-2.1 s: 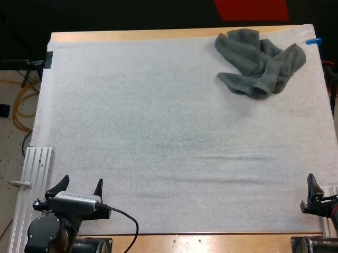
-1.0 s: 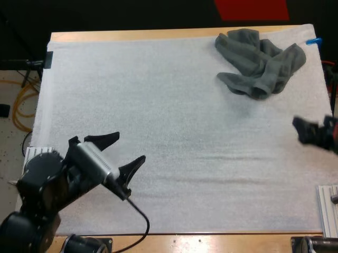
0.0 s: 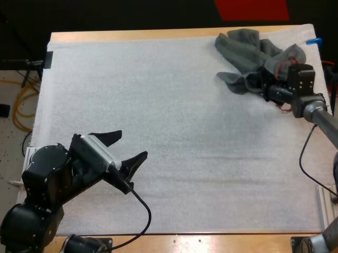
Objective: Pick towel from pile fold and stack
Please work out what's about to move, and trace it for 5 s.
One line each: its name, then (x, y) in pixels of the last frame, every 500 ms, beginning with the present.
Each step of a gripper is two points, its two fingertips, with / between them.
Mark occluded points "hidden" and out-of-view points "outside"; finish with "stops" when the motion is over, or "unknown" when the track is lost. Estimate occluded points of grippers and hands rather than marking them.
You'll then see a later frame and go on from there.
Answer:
dark grey towel: (266, 73) (276, 90) (286, 106) (282, 142) (260, 148) (243, 137) (227, 123) (217, 113) (230, 116) (236, 115) (236, 115)
robot's left gripper: (123, 136)/(146, 152) (124, 137)/(146, 153) (123, 129)/(146, 147) (123, 129)/(146, 147) (123, 130)/(146, 147) (123, 130)/(146, 147) (123, 130)/(146, 147) (123, 130)/(146, 147) (123, 130)/(146, 147) (124, 146)/(146, 161) (123, 154)/(145, 168)
robot's right gripper: (253, 77)/(261, 82) (265, 54)/(266, 54) (291, 62)/(292, 61) (280, 148)/(281, 147) (263, 121)/(264, 121) (184, 110)/(185, 110) (179, 83)/(179, 82) (240, 77)/(241, 77) (257, 82)/(288, 71) (223, 112)/(251, 92) (201, 137)/(225, 120)

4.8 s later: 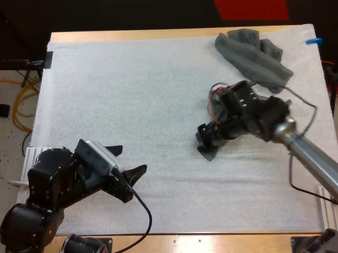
dark grey towel: (236, 115) (236, 115) (239, 113) (249, 103) (259, 92) (218, 136) (190, 167) (180, 180) stops
robot's left gripper: (123, 151)/(145, 166) (123, 160)/(144, 173) (122, 161)/(144, 174) (122, 162)/(144, 175) (122, 163)/(144, 176) (122, 163)/(144, 176) (122, 163)/(144, 176) (122, 163)/(144, 176) (122, 162)/(144, 176) (120, 175)/(142, 187) (120, 175)/(142, 187)
robot's right gripper: (203, 136)/(227, 117) (203, 141)/(224, 128) (214, 134)/(215, 134) (221, 73)/(221, 72) (268, 66)/(268, 66) (199, 130)/(199, 130) (158, 177)/(158, 177) (149, 193)/(161, 171) (175, 151)/(188, 131) (174, 135)/(180, 120) (178, 142)/(184, 129)

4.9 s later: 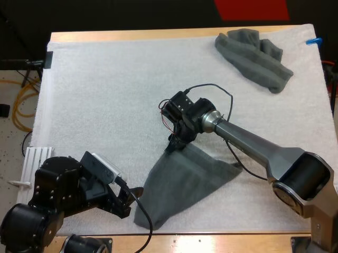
dark grey towel: (178, 182) (181, 177) (197, 162) (206, 155) (208, 159) (206, 160) (204, 147) (198, 127) (190, 139) (187, 172) (186, 165)
robot's left gripper: (120, 175)/(142, 187) (120, 176)/(142, 188) (123, 168)/(144, 182) (144, 140)/(164, 148) (163, 140)/(182, 144) (166, 141)/(182, 144) (174, 139)/(175, 139) (168, 96)/(169, 97) (152, 139)/(153, 140) (159, 153)/(160, 154) (161, 118)/(162, 118)
robot's right gripper: (179, 142)/(185, 128) (181, 139)/(183, 135) (226, 114)/(226, 114) (243, 110)/(243, 109) (245, 126)/(245, 126) (245, 126)/(245, 126) (242, 124)/(242, 124) (239, 89)/(239, 89) (232, 131)/(232, 131) (225, 147)/(225, 146) (218, 105)/(218, 105)

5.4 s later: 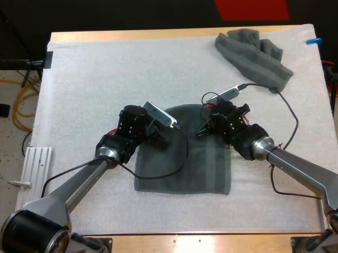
dark grey towel: (184, 151) (184, 149) (185, 149) (185, 149) (185, 149) (185, 149) (185, 150) (187, 152) (189, 155) (190, 158) (189, 161)
robot's left gripper: (161, 117)/(162, 118) (158, 103)/(168, 108) (133, 94)/(150, 101) (104, 142)/(123, 149) (113, 164)/(130, 170) (114, 165)/(131, 172) (114, 165)/(131, 172) (129, 173)/(144, 180) (144, 175)/(158, 178) (148, 185)/(162, 186) (153, 187)/(154, 187)
robot's right gripper: (218, 109)/(218, 108) (213, 99)/(222, 92) (231, 93)/(255, 77) (254, 142)/(282, 131) (236, 188)/(258, 184) (217, 192)/(235, 193) (217, 190)/(223, 191) (218, 194)/(219, 194) (229, 198)/(229, 198) stops

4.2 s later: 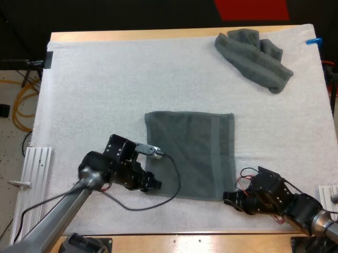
robot's left gripper: (147, 179)/(161, 180) (149, 186)/(161, 186) (149, 195)/(150, 195) (152, 206)/(152, 206) (158, 172)/(158, 172) (152, 149)/(152, 149) (149, 143)/(156, 142) (137, 115)/(147, 117) (115, 128)/(134, 133) (122, 151)/(138, 155) (122, 152)/(138, 155)
robot's right gripper: (229, 198)/(229, 198) (229, 198)/(229, 198) (228, 194)/(228, 194) (230, 213)/(231, 213) (229, 173)/(230, 173) (227, 156)/(228, 156) (225, 145)/(230, 146) (213, 129)/(233, 122) (236, 135)/(263, 126) (247, 139)/(274, 133) (234, 137)/(253, 136)

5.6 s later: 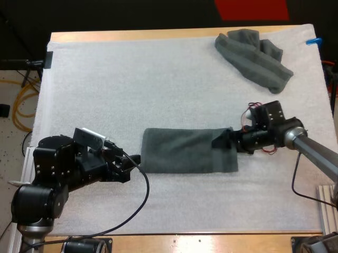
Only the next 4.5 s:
dark grey towel: (190, 150) (197, 151) (231, 148) (225, 147) (219, 147) (215, 149) stops
robot's left gripper: (124, 152)/(140, 156) (124, 153)/(140, 156) (124, 153)/(140, 156) (124, 153)/(140, 156) (124, 153)/(140, 156) (124, 153)/(140, 156) (124, 153)/(140, 156) (124, 153)/(140, 156) (126, 152)/(145, 154) (155, 145)/(176, 145)
robot's right gripper: (216, 148)/(232, 146) (227, 150)/(229, 150) (269, 136)/(270, 135) (247, 134)/(248, 134) (223, 137)/(224, 137) (209, 139)/(211, 138) (195, 145)/(210, 141) (190, 167)/(205, 162) (194, 148)/(211, 137) (243, 153)/(266, 137)

